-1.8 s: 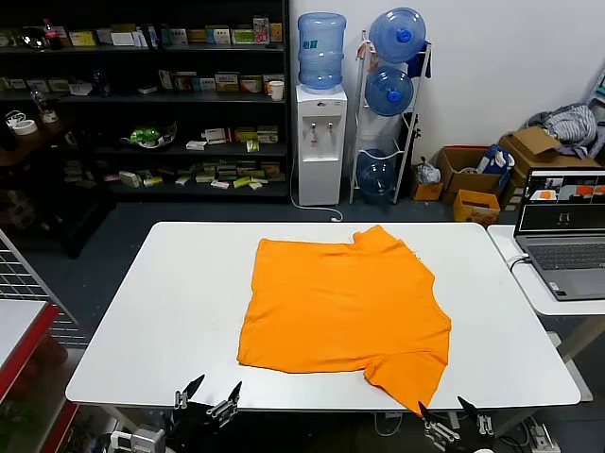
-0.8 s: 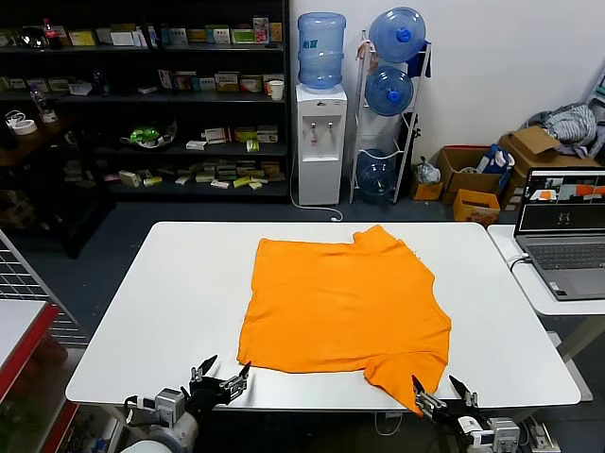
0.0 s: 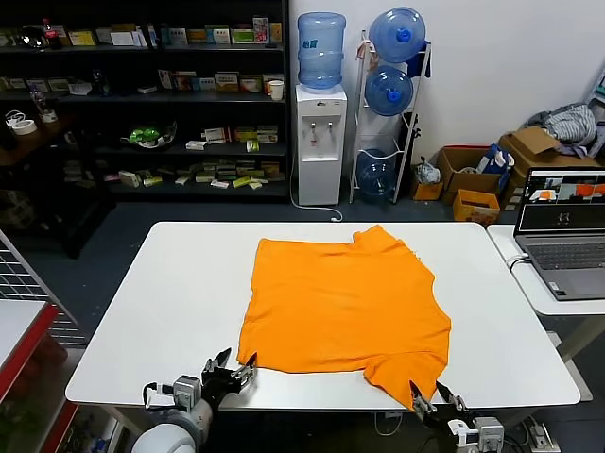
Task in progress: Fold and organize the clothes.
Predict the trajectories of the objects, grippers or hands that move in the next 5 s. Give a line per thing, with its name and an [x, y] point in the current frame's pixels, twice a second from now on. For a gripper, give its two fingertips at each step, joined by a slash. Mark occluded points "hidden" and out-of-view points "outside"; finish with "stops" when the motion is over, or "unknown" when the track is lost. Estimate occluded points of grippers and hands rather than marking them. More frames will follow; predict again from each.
orange t-shirt: [347, 310] [347, 310] [343, 316] [341, 313] [337, 304] [334, 292] stops
robot's left gripper: [228, 350]/[256, 355] [242, 352]/[249, 353] [238, 359]/[241, 360] [233, 364]/[235, 365] [236, 328]/[238, 328] [241, 302]/[243, 302] [233, 294]/[242, 295] [218, 312]/[247, 316] [220, 318]/[252, 322] [215, 312]/[245, 315] [221, 315]/[238, 316]
robot's right gripper: [436, 387]/[413, 387] [425, 391]/[421, 391] [428, 391]/[425, 391] [431, 368]/[428, 368] [425, 315]/[422, 314] [407, 291]/[405, 291] [404, 288]/[390, 288] [432, 302]/[398, 304] [445, 321]/[411, 321] [443, 329]/[410, 327] [434, 333]/[410, 331]

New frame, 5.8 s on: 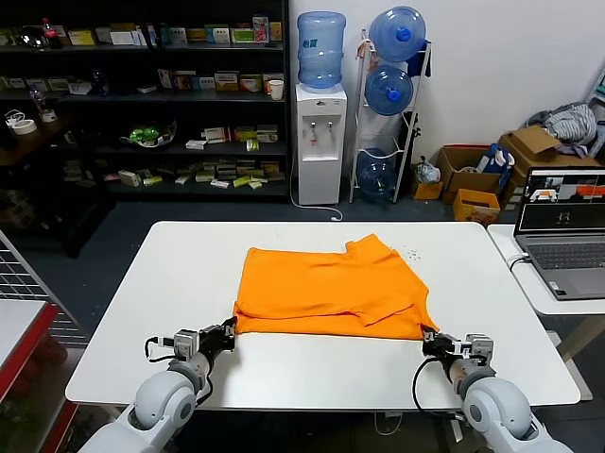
orange t-shirt: [334, 291] [331, 293] [331, 314] [333, 325] [335, 333] stops
robot's left gripper: [235, 318]/[237, 318] [226, 320]/[228, 320] [218, 339]/[220, 339] [220, 370]/[222, 370] [200, 331]/[222, 334] [203, 285]/[235, 285] [214, 278]/[243, 277] [221, 278]/[250, 279] [227, 281]/[250, 282] [238, 281]/[245, 281] [237, 276]/[239, 276]
robot's right gripper: [424, 328]/[421, 328] [429, 331]/[426, 331] [439, 362]/[436, 362] [447, 384]/[441, 384] [454, 325]/[426, 325] [422, 273]/[390, 271] [397, 268]/[368, 268] [396, 274]/[367, 275] [385, 279]/[369, 279] [377, 280]/[375, 280] [383, 272]/[380, 272]

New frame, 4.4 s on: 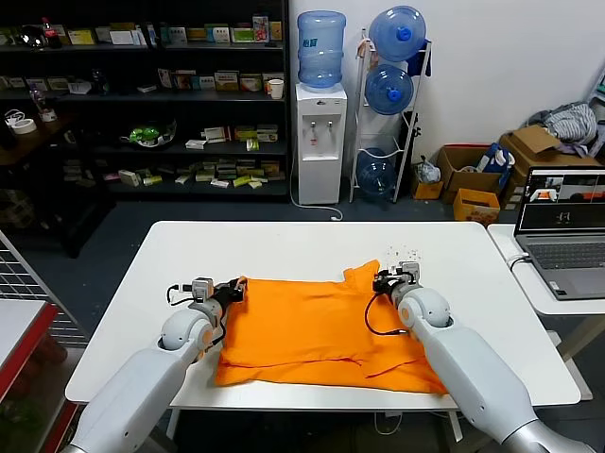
orange t-shirt: [335, 333] [333, 331] [328, 331] [328, 341] [330, 348] [332, 349] [333, 349] [333, 349] [325, 348] [311, 347] [268, 344]
robot's left gripper: [237, 281]/[247, 281] [239, 279]/[241, 279] [229, 276]/[230, 276] [230, 296]/[232, 296] [234, 313]/[238, 314] [220, 324]/[244, 328] [213, 337]/[246, 340] [221, 344]/[242, 345] [236, 346]/[239, 346] [228, 331]/[231, 331] [167, 326]/[169, 326]
robot's right gripper: [377, 280]/[374, 280] [381, 273]/[378, 273] [393, 286]/[391, 286] [404, 309]/[402, 309] [415, 320]/[408, 320] [433, 325]/[405, 326] [440, 329]/[404, 330] [441, 329]/[405, 331] [442, 329]/[406, 330] [438, 327]/[403, 329] [430, 326]/[396, 328]

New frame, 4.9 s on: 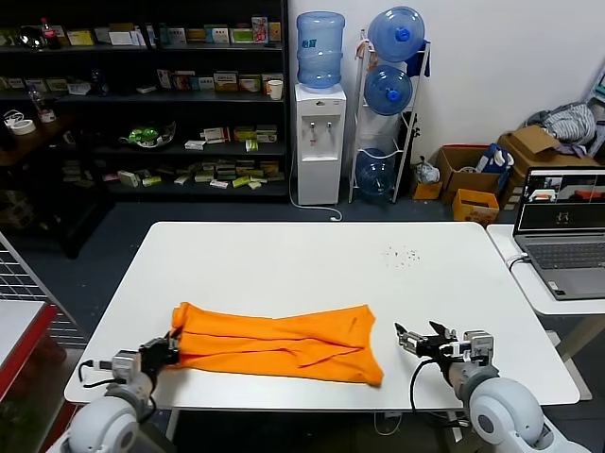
orange t-shirt: [277, 344] [234, 340] [220, 337] [236, 337] [243, 338] [246, 338] stops
robot's left gripper: [185, 328]/[187, 328] [103, 308]/[106, 308] [152, 316]/[155, 316] [226, 316]/[228, 316] [261, 319]/[264, 319] [270, 321]/[280, 321] [231, 318]/[261, 319] [189, 324]/[220, 330] [181, 326]/[210, 332] [187, 330]/[210, 335] [201, 333]/[207, 334]
robot's right gripper: [432, 326]/[397, 328] [427, 326]/[392, 328] [426, 331]/[391, 332] [427, 334]/[391, 335] [425, 334]/[391, 335] [425, 335]/[390, 336] [421, 335]/[387, 336] stops

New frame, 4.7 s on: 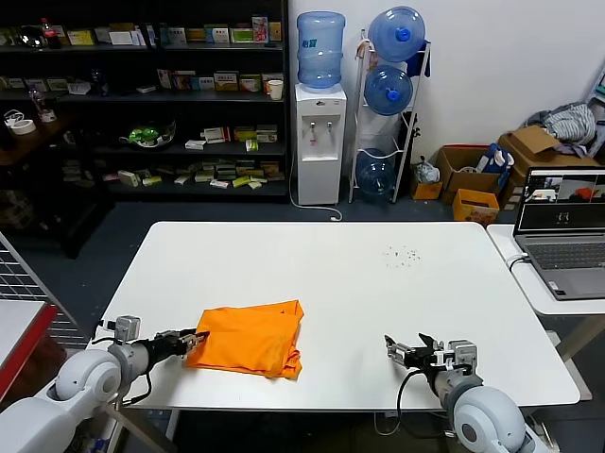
orange t-shirt: [249, 339] [249, 339] [241, 337] [196, 325] [152, 313] [139, 309] [146, 308] [174, 309] [254, 313] [292, 315] [302, 317]
robot's left gripper: [193, 332]/[209, 335] [204, 333]/[206, 333] [205, 323]/[207, 324] [161, 305]/[163, 306] [107, 292]/[110, 293] [95, 286]/[97, 287] [97, 277]/[99, 278] [162, 292]/[164, 292] [294, 297]/[296, 297] [335, 300]/[337, 300] [340, 299]/[351, 298]
robot's right gripper: [420, 338]/[386, 339] [421, 338]/[386, 339] [419, 335]/[385, 336] [415, 330]/[381, 333] [413, 329]/[379, 331] [413, 331]/[379, 333] [412, 331]/[378, 334] [417, 335]/[382, 337] [431, 338]/[395, 337] [431, 338]/[396, 337] [430, 327]/[394, 326]

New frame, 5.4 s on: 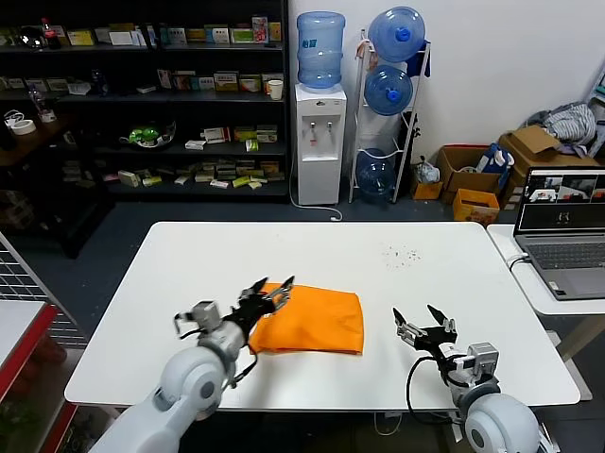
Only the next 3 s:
robot's left gripper: [284, 281]/[309, 279] [177, 292]/[213, 291] [146, 313]/[187, 313] [147, 323]/[188, 325] [146, 325]/[187, 327] stops
robot's right gripper: [430, 310]/[395, 313] [439, 299]/[402, 304] [461, 307]/[421, 311] [470, 313]/[430, 315] [470, 314]/[430, 317] [468, 316]/[428, 319] [465, 312]/[426, 315]

